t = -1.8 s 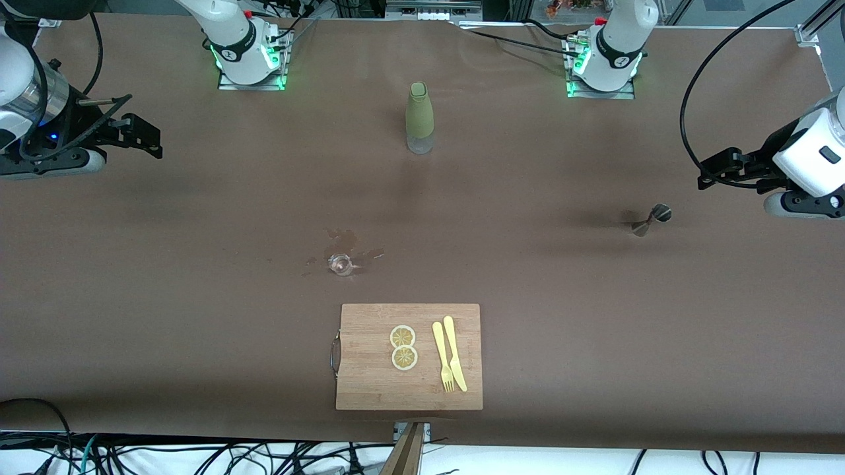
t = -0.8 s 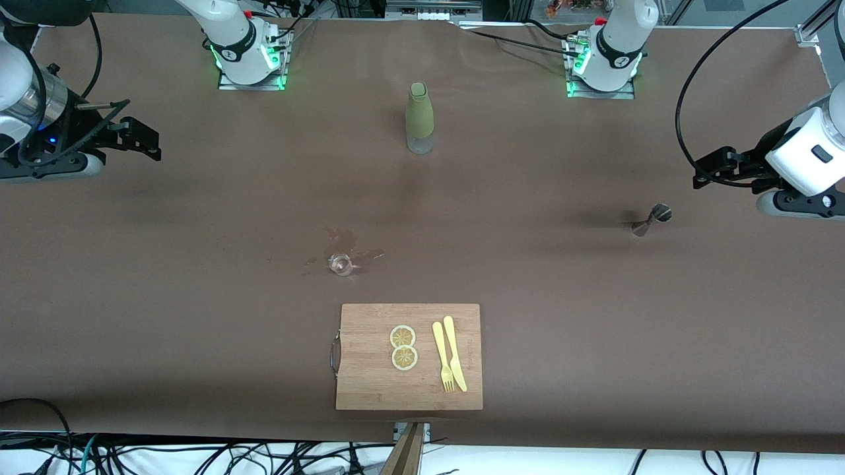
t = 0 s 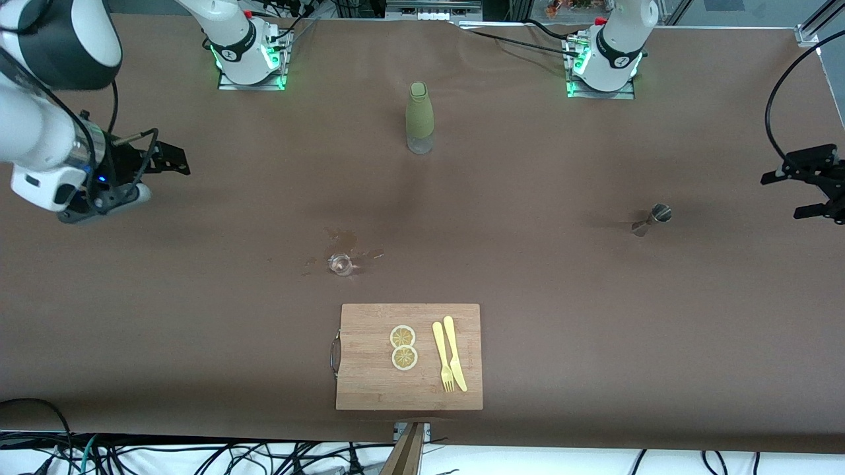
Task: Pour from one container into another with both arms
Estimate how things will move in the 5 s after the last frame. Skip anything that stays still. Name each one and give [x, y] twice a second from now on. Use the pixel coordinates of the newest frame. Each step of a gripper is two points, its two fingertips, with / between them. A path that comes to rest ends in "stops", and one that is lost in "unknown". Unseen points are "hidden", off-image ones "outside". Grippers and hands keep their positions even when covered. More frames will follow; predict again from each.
small clear glass cup: [341, 264] [341, 264] [341, 264] [341, 264] [341, 264] [341, 264] [339, 263] [338, 262] [331, 268] [320, 272] [318, 266]
metal jigger: [651, 220] [651, 220] [651, 220] [651, 220] [651, 220] [651, 220] [651, 218] [651, 216] [631, 224] [561, 233] [472, 240]
robot's left gripper: [762, 179]/[792, 210] [736, 181]/[740, 221] [695, 188]/[694, 225] [670, 194]/[672, 227] [656, 199]/[659, 232] [644, 203]/[645, 233] [642, 207]/[642, 228] [642, 214]/[642, 221] [632, 220]/[632, 227] [555, 231]/[554, 238] [461, 238]/[460, 246]
robot's right gripper: [142, 187]/[185, 171] [195, 230]/[219, 199] [255, 261]/[259, 224] [305, 277]/[304, 241] [335, 279]/[333, 244] [346, 281]/[344, 247] [358, 277]/[355, 246] [360, 265]/[359, 257] [356, 271]/[355, 264] [348, 274]/[347, 266] [344, 270]/[343, 262]

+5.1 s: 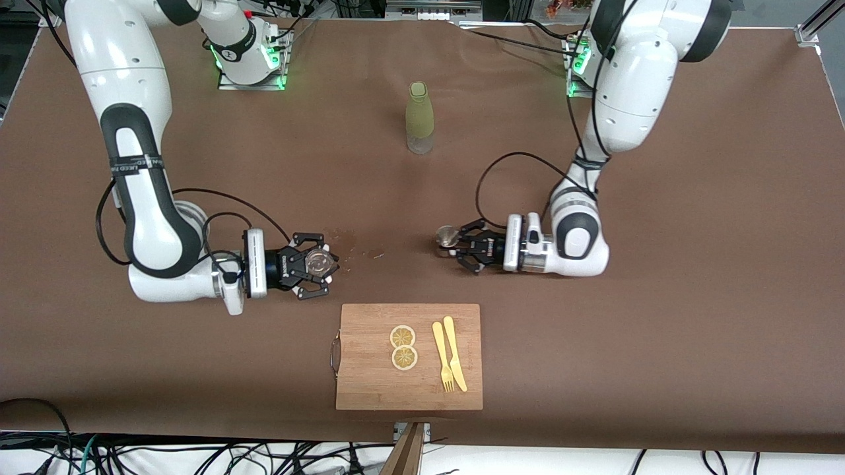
small clear glass cup: [318, 264] [342, 241] [366, 220] [370, 220] [370, 220] [372, 220] [374, 220] [353, 217] [296, 217] [249, 222] [243, 228]
metal jigger: [446, 241] [416, 239] [392, 237] [391, 237] [391, 238] [391, 238] [391, 239] [394, 243] [431, 248] [521, 243] [583, 233]
robot's left gripper: [440, 238]/[439, 246] [394, 231]/[394, 239] [385, 235]/[384, 243] [383, 235]/[382, 243] [383, 235]/[382, 243] [383, 235]/[382, 243] [383, 235]/[382, 243] [383, 236]/[383, 245] [417, 248]/[417, 257] [519, 240]/[518, 248] [600, 225]/[599, 233]
robot's right gripper: [346, 265]/[346, 257] [372, 240]/[371, 232] [386, 230]/[385, 222] [385, 232]/[385, 225] [382, 233]/[382, 226] [382, 235]/[382, 227] [386, 233]/[386, 225] [389, 224]/[389, 216] [321, 223]/[320, 215] [265, 231]/[265, 224] [268, 236]/[269, 229]

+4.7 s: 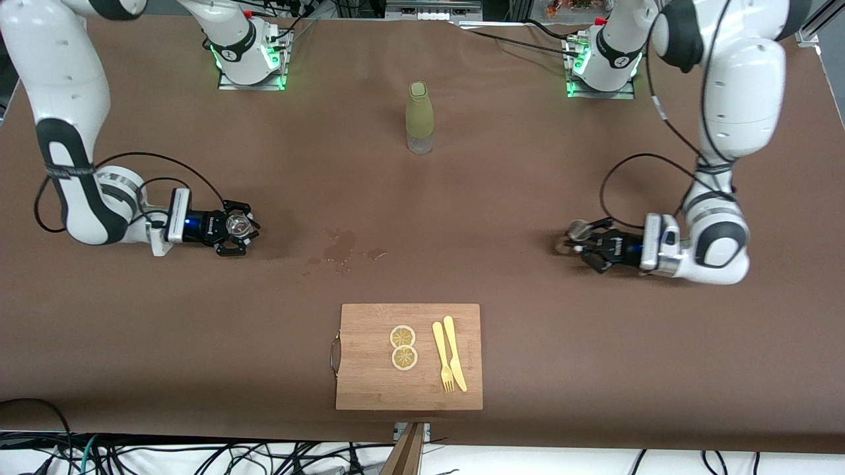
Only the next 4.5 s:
small clear glass cup: [240, 226] [246, 231] [251, 236] [256, 241] stops
metal jigger: [572, 237] [594, 230] [616, 222] [636, 215] stops
robot's left gripper: [565, 233]/[564, 241] [621, 219]/[620, 226] [630, 214]/[629, 222] [628, 213]/[627, 220] [638, 210]/[637, 230] [684, 204]/[676, 239] [717, 194]/[715, 231] [706, 187]/[722, 221] [725, 197]/[760, 232] [709, 180]/[759, 195]
robot's right gripper: [264, 233]/[265, 226] [270, 238]/[271, 232] [276, 247]/[277, 240] [268, 256]/[271, 230] [230, 257]/[234, 225] [199, 246]/[206, 211] [152, 225]/[164, 189] [115, 209]/[140, 179] [72, 192]/[115, 177] [57, 163]/[109, 157]

